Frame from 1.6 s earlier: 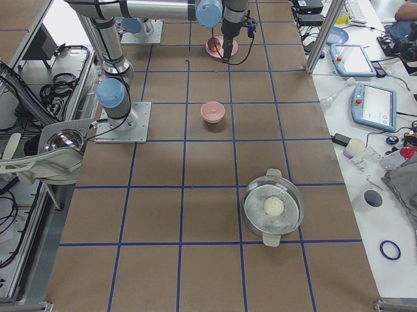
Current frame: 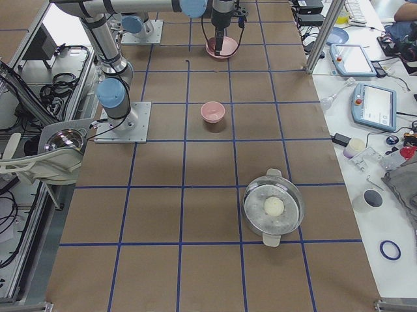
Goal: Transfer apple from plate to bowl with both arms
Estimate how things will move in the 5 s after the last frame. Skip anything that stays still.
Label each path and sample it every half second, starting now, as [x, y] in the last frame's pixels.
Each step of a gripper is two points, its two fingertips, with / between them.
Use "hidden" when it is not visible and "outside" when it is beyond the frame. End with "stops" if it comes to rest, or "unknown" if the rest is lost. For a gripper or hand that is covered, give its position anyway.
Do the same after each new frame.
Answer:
small pink bowl: [212, 112] [212, 112] [212, 112] [212, 112] [212, 112] [212, 112] [212, 112] [212, 112] [213, 111] [214, 108] [216, 101]
right gripper: [217, 55]/[219, 51] [218, 56]/[219, 52] [218, 56]/[220, 52] [219, 60]/[221, 56] [218, 75]/[221, 71] [213, 102]/[217, 98] [212, 113]/[215, 109] [211, 122]/[214, 118] [211, 121]/[213, 118] [211, 118]/[213, 116] [215, 110]/[217, 108]

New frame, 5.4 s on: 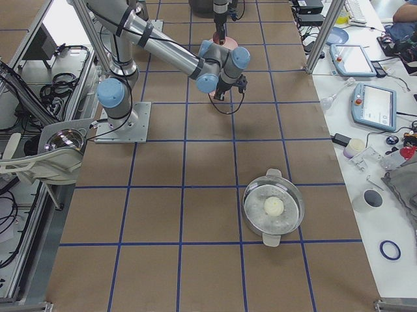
red-yellow apple: [218, 38] [219, 31] [217, 35] [215, 40] [212, 45] [213, 54] [213, 63] [213, 71] [214, 72] stops
small pink bowl: [217, 90] [215, 77] stops
left gripper: [222, 43]/[218, 38] [223, 35]/[219, 30] [220, 38]/[217, 34] [218, 44]/[214, 39] [215, 49]/[211, 45] [216, 58]/[212, 53] [216, 67]/[212, 62] [216, 74]/[212, 69] outside outside outside
right gripper: [217, 99]/[219, 97] [215, 85]/[217, 83] [216, 79]/[218, 76] [217, 74]/[219, 71] [218, 69]/[220, 65] [216, 64]/[218, 60] [215, 58]/[217, 54] [214, 53]/[216, 49] stops

